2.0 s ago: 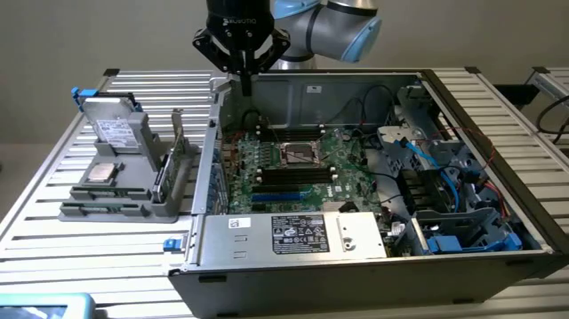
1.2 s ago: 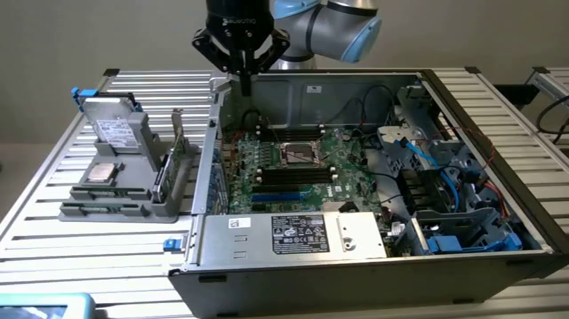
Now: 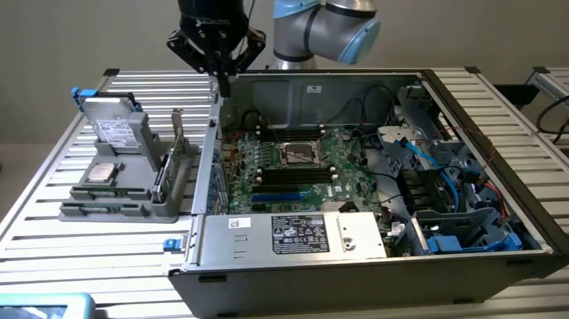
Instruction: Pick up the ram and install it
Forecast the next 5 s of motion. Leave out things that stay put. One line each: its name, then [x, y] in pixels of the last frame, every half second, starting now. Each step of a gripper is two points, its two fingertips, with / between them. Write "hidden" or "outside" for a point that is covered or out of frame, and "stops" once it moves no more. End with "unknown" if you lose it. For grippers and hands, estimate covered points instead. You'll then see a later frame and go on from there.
gripper: [227, 94]/[226, 94] [215, 95]/[214, 95] [201, 96]/[200, 96] [191, 100]/[191, 100] [180, 105]/[180, 105] [168, 109]/[168, 109] [155, 113]/[154, 113] [140, 117]/[140, 117] [127, 121]/[126, 121] [113, 126]/[113, 126] [102, 130]/[102, 130]

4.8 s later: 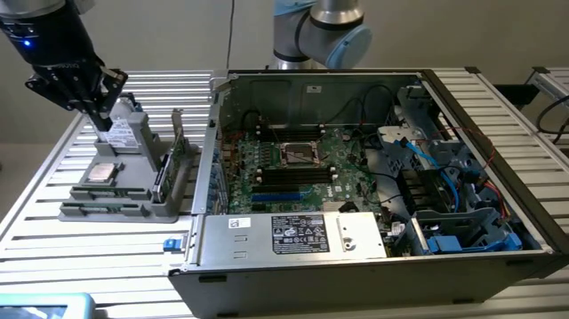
gripper: [106, 128]/[106, 128] [97, 132]/[97, 132] [90, 136]/[90, 136] [85, 139]/[85, 139] [81, 142]/[80, 142] [79, 146]/[78, 146] stops

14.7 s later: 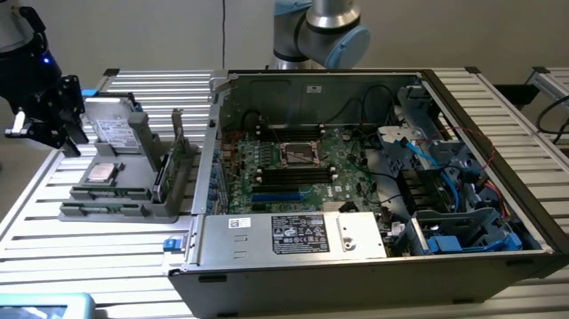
gripper: [81, 144]/[73, 156] [81, 147]/[74, 160] [80, 152]/[72, 165] [81, 158]/[73, 170] [83, 162]/[76, 174] [86, 165]/[79, 178] [88, 170]/[81, 182] [91, 174]/[84, 186] [95, 178]/[89, 191] [98, 186]/[92, 199] [103, 189]/[96, 202]

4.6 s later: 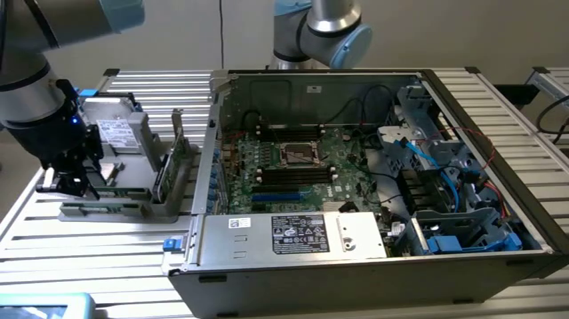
gripper: [99, 187]/[93, 200] [103, 190]/[97, 203] [105, 193]/[99, 206] [108, 196]/[102, 209] [110, 199]/[104, 212] [112, 199]/[106, 212] [112, 200]/[106, 212] [112, 200]/[107, 213] [113, 201]/[107, 214] [112, 203]/[108, 213] [109, 205]/[108, 206]

